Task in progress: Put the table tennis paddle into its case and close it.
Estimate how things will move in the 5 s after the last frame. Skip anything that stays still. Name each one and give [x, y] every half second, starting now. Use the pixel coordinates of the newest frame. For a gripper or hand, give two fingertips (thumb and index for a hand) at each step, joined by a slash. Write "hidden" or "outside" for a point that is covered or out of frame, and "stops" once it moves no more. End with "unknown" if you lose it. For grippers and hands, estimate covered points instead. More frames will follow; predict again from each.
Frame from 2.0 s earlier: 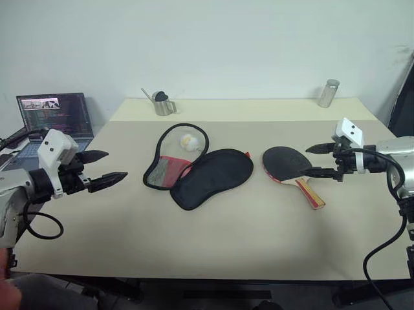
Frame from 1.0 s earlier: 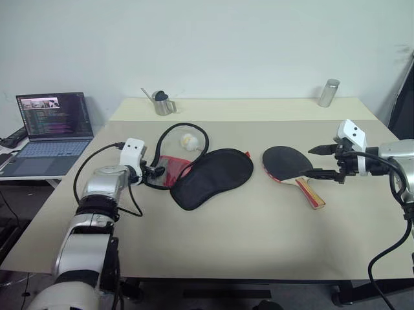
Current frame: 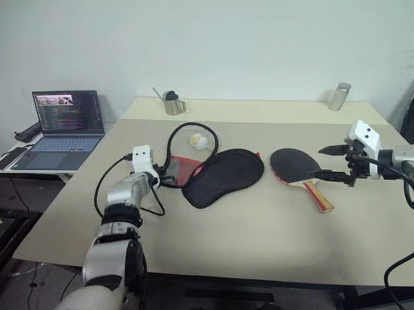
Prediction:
black and red paddle case: [210, 165] [206, 160] [203, 156] [202, 154] [207, 149] [216, 142] [220, 141] [221, 142] [222, 143] [220, 145] [218, 146]
small duck plush keychain: [199, 141] [198, 140] [197, 139] [195, 138] [197, 135] [201, 132] [204, 133] [204, 134] [204, 134] [201, 135] [199, 135]
left gripper: [169, 176]/[175, 178] [166, 171]/[170, 173] [162, 167]/[165, 168] [175, 164]/[178, 165] [186, 159]/[189, 160] [197, 149]/[200, 150] [203, 147]/[206, 149] [206, 149]/[210, 150] [205, 150]/[209, 151] [196, 154]/[202, 155] [185, 156]/[201, 156]
right gripper: [318, 152]/[310, 174] [320, 151]/[312, 174] [322, 151]/[314, 174] [328, 152]/[319, 175] [329, 152]/[320, 175] [328, 153]/[319, 176] [327, 155]/[318, 178] [327, 156]/[318, 180] [327, 156]/[317, 180] [325, 156]/[315, 180] [322, 157]/[312, 180]

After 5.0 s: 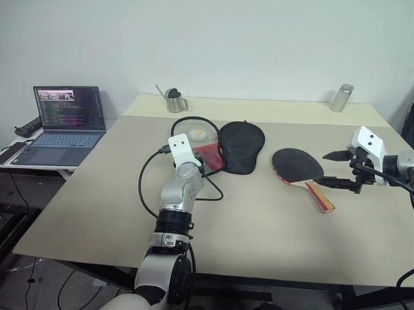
table tennis paddle: [302, 176] [303, 176] [299, 174] [299, 174] [292, 172] [285, 165] [242, 135] [213, 128] [211, 145] [208, 149] [208, 149]
black and red paddle case: [218, 146] [220, 146] [215, 146] [215, 146] [209, 147] [202, 147] [197, 147] [192, 147] stops
small duck plush keychain: [199, 135] [201, 135] [195, 135] [195, 135] [190, 136] [184, 137] [177, 136] [173, 136] stops
left gripper: [185, 156]/[201, 156] [198, 147]/[219, 149] [210, 152]/[229, 161] [182, 153]/[201, 170] [177, 155]/[195, 172] [174, 157]/[193, 172] [170, 157]/[189, 170] [167, 165]/[186, 177] [164, 168]/[183, 181] [164, 168]/[183, 179] [166, 166]/[185, 178]
right gripper: [322, 157]/[312, 180] [322, 157]/[313, 181] [323, 153]/[312, 174] [316, 173]/[298, 185] [308, 179]/[289, 184] [299, 177]/[289, 179] [254, 149]/[245, 151] [223, 145]/[215, 147] [219, 160]/[210, 161] [223, 157]/[205, 159] [232, 146]/[218, 149]

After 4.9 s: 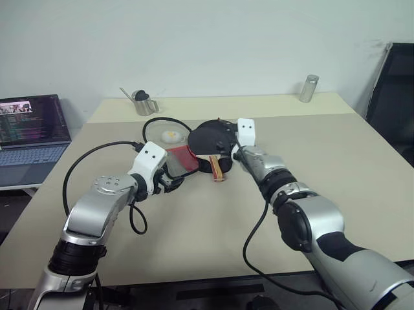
table tennis paddle: [208, 149] [208, 149] [208, 150] [208, 150] [214, 156] [226, 169] [231, 172] [231, 172] [230, 172] [228, 171] [231, 162]
black and red paddle case: [191, 147] [191, 147] [190, 148] [190, 148] [197, 153] [209, 165] [212, 170] [211, 170] stops
small duck plush keychain: [171, 137] [171, 137] [170, 138] [171, 138] [175, 139] [184, 141] [183, 143] [183, 143] [182, 144] stops
right gripper: [232, 143]/[216, 145] [233, 158]/[226, 166] [233, 161]/[226, 165] [229, 162]/[219, 166] [236, 171]/[228, 174] [252, 184]/[245, 187] [252, 181]/[242, 187] [245, 165]/[229, 178] [239, 183]/[221, 193] [243, 185]/[233, 190] [244, 177]/[235, 180]

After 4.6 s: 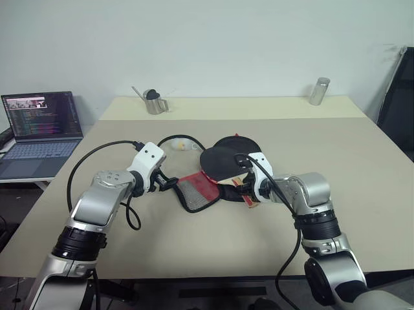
table tennis paddle: [228, 171] [231, 160] [235, 149] [235, 141] [226, 152] [229, 154] [230, 158] [230, 161] [233, 161] [235, 161] [240, 162]
left gripper: [161, 169]/[179, 180] [161, 170]/[179, 180] [161, 172]/[179, 181] [161, 172]/[179, 181] [160, 173]/[179, 182] [160, 174]/[178, 183] [160, 174]/[178, 183] [160, 172]/[178, 181] [149, 163]/[168, 175] [141, 172]/[159, 182] [155, 177]/[165, 183]
right gripper: [244, 186]/[235, 189] [245, 175]/[235, 178] [245, 164]/[236, 166] [243, 157]/[234, 158] [237, 167]/[227, 168] [237, 169]/[227, 171] [238, 173]/[223, 174] [239, 176]/[219, 177] [259, 151]/[247, 168] [248, 149]/[237, 170] [247, 148]/[238, 170]

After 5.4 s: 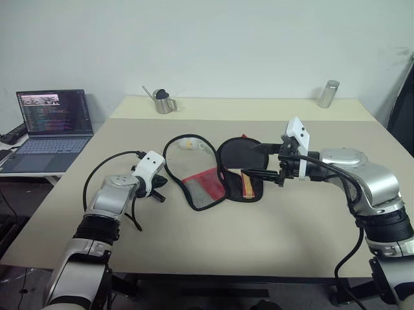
table tennis paddle: [242, 162] [242, 162] [246, 162] [243, 162] [241, 162] [237, 162] [232, 163] [230, 165] [232, 168] [235, 184] [239, 206]
black and red paddle case: [215, 170] [215, 169] [239, 163] [243, 167] [240, 167] [237, 167] [231, 168] [229, 170] [231, 173] [235, 190] [237, 213]
small duck plush keychain: [189, 143] [188, 143] [193, 135] [197, 135] [195, 136] [191, 137] [186, 139] [185, 140] [189, 140] [196, 150] [201, 165]
left gripper: [162, 177]/[168, 180] [175, 176]/[181, 179] [208, 138]/[213, 139] [219, 157]/[224, 160] [192, 156]/[205, 170] [182, 171]/[194, 190] [178, 179]/[190, 200] [177, 180]/[190, 201] [180, 180]/[192, 202] [185, 179]/[196, 200] [190, 178]/[200, 200]
right gripper: [250, 148]/[241, 170] [274, 133]/[261, 156] [289, 134]/[276, 156] [281, 142]/[266, 161] [265, 160]/[273, 173] [254, 172]/[266, 185] [241, 176]/[254, 190] [236, 180]/[245, 192] [237, 190]/[241, 198] [245, 211]/[246, 217] [257, 240]/[259, 247]

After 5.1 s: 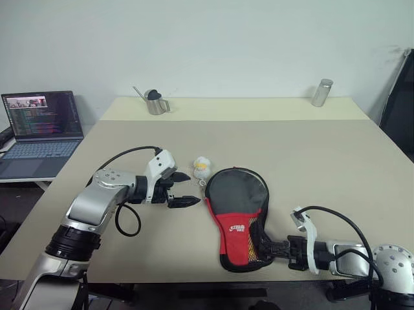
small duck plush keychain: [202, 168] [202, 170] [204, 170] [205, 169] [206, 168] [206, 169] [205, 170] [205, 160] [229, 151] [254, 152] [261, 162]
round white plush toy with black eyes: hidden hidden hidden hidden hidden hidden hidden hidden [39, 131] [66, 150] [65, 165]
left gripper: [191, 178]/[201, 200] [192, 178]/[202, 199] [191, 175]/[201, 196] [190, 159]/[205, 173] [193, 159]/[210, 167] [197, 165]/[211, 171] [201, 170]/[210, 174] [201, 158]/[210, 163] [223, 149]/[235, 153] [246, 145]/[262, 149] [252, 154]/[268, 160]
right gripper: [260, 246]/[261, 253] [256, 252]/[257, 258] [267, 237]/[269, 242] [251, 202]/[242, 209] [239, 189]/[225, 197] [237, 195]/[223, 203] [235, 200]/[220, 208] [231, 206]/[216, 216] [227, 214]/[211, 226] [226, 219]/[211, 231] [226, 219]/[212, 232]
human hand: outside outside outside outside outside outside outside outside [45, 147]/[40, 117] [70, 171]/[85, 136] [65, 185]/[90, 145]

